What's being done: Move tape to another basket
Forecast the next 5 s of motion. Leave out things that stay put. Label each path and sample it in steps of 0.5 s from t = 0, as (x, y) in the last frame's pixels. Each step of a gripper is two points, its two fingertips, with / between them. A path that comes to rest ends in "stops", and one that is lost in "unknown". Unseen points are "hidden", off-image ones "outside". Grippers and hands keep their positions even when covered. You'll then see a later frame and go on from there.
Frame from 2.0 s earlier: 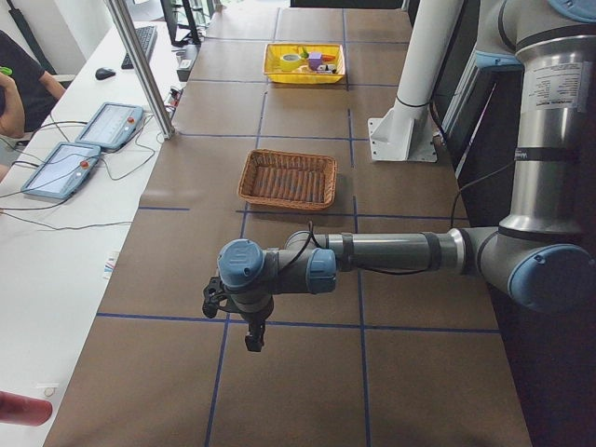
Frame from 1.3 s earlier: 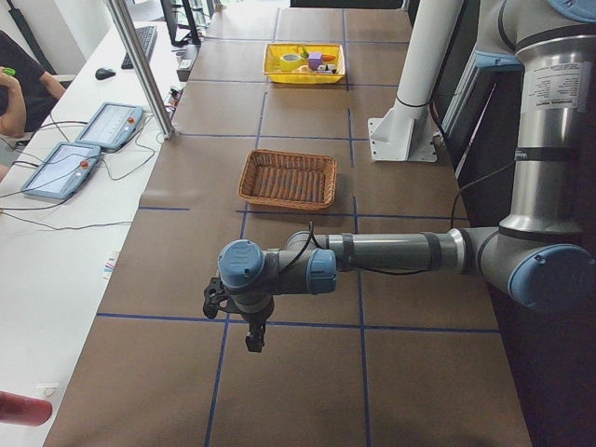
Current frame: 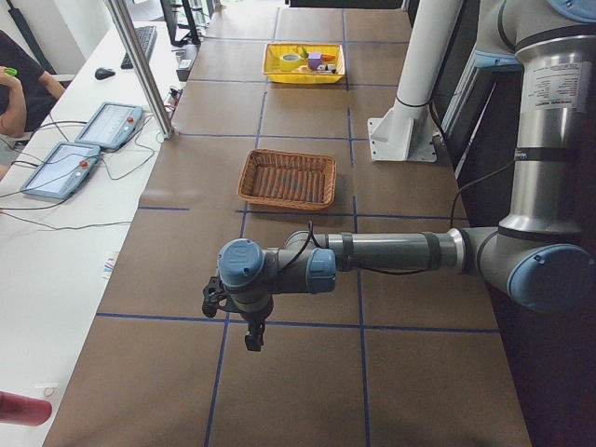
yellow tape roll: (291, 62) (291, 62) (291, 62) (291, 62) (291, 62) (291, 62) (291, 62) (291, 62) (288, 59) (281, 39) (276, 31)
robot's left gripper: (260, 342)/(267, 308) (260, 342)/(266, 307) (259, 340)/(266, 306) (259, 340)/(266, 305) (259, 339)/(266, 305) (259, 339)/(266, 304) (259, 339)/(266, 304) (259, 339)/(266, 304) (259, 337)/(265, 303) (258, 336)/(265, 301) (250, 315)/(260, 282)
robot's right gripper: (287, 8)/(286, 1) (280, 18)/(279, 11) (280, 40)/(281, 33) (285, 52)/(285, 44) (289, 61)/(289, 52) (290, 63)/(290, 54) (291, 65)/(291, 56) (292, 64)/(292, 60) (290, 60)/(290, 59) (282, 41)/(282, 40) (277, 33)/(277, 33)

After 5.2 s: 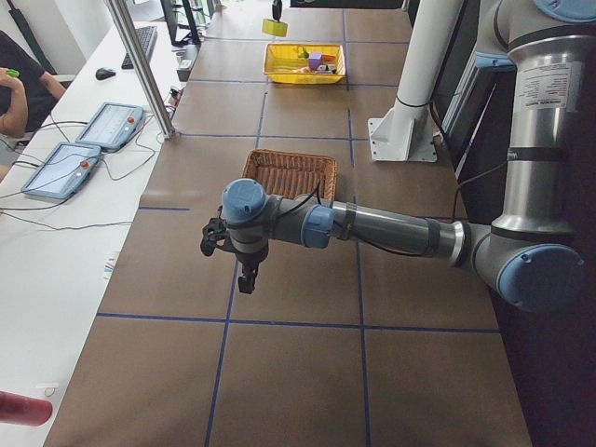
yellow tape roll: (275, 28) (280, 33) (286, 38) (292, 44) (302, 49) (312, 51) (323, 51) (337, 53) (342, 55) (347, 57) (349, 58)
robot's left gripper: (251, 288)/(260, 257) (270, 225)/(272, 198) (291, 183)/(286, 158) (294, 166)/(288, 141) (298, 152)/(292, 126) (313, 119)/(305, 93) (329, 90)/(319, 66) (334, 70)/(321, 48) (343, 65)/(329, 45) (347, 62)/(333, 42) (348, 60)/(334, 42)
robot's right gripper: (277, 33)/(277, 33) (285, 36)/(286, 36) (290, 38)/(291, 38) (294, 53)/(295, 54) (303, 61)/(303, 64) (313, 64)/(314, 67) (327, 64)/(327, 68) (340, 68)/(341, 72) (346, 69)/(347, 73) (349, 72)/(350, 76) (350, 74)/(351, 78)

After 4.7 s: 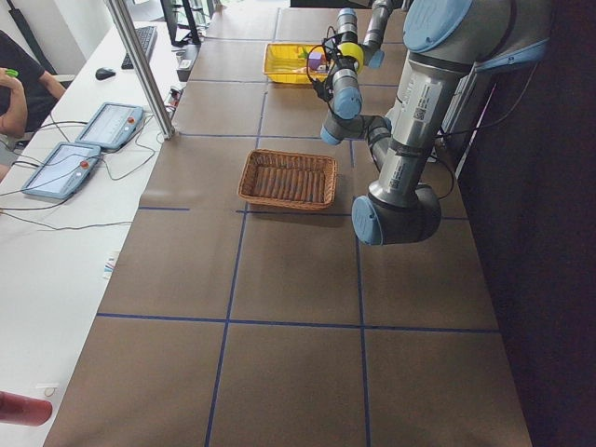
yellow tape roll: (348, 58) (349, 59) (349, 59) (347, 58) (346, 57) (330, 69) (314, 89) (304, 116) (294, 144) (290, 160) (286, 173)
robot's left gripper: (347, 62)/(334, 42) (347, 60)/(335, 42) (347, 58)/(336, 42) (343, 52)/(339, 46) (342, 49)/(339, 45) (325, 57)/(322, 53) (307, 79)/(304, 74) (295, 104)/(293, 99) (292, 132)/(290, 127) (296, 160)/(296, 156) (292, 172)/(292, 168)
robot's right gripper: (350, 73)/(351, 77) (350, 74)/(351, 78) (350, 72)/(351, 79) (347, 63)/(351, 82) (347, 62)/(351, 81) (346, 60)/(350, 80) (329, 57)/(333, 76) (300, 55)/(304, 66) (284, 58)/(288, 61) (276, 51)/(275, 46) (279, 43)/(276, 37)

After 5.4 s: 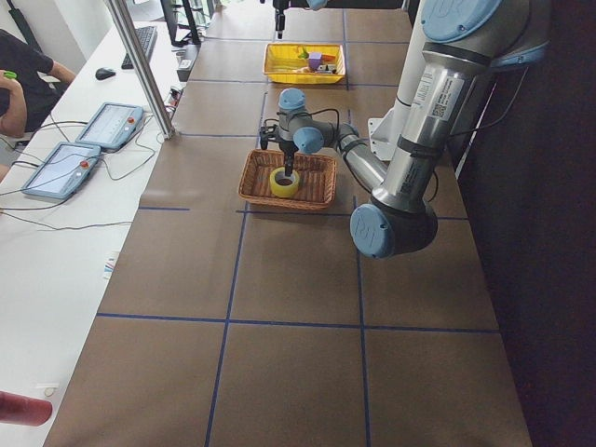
robot's left gripper: (289, 176)/(289, 165) (280, 176)/(283, 159) (260, 211)/(268, 189) (258, 269)/(267, 241) (267, 312)/(273, 280) (279, 332)/(284, 298) (281, 336)/(286, 302) (279, 335)/(285, 300) stops
robot's right gripper: (280, 41)/(278, 34) (285, 35)/(281, 27) (292, 21)/(289, 13) (303, 10)/(301, 4) (304, 9)/(302, 3) (302, 8)/(301, 2) (300, 6)/(299, 1) stops

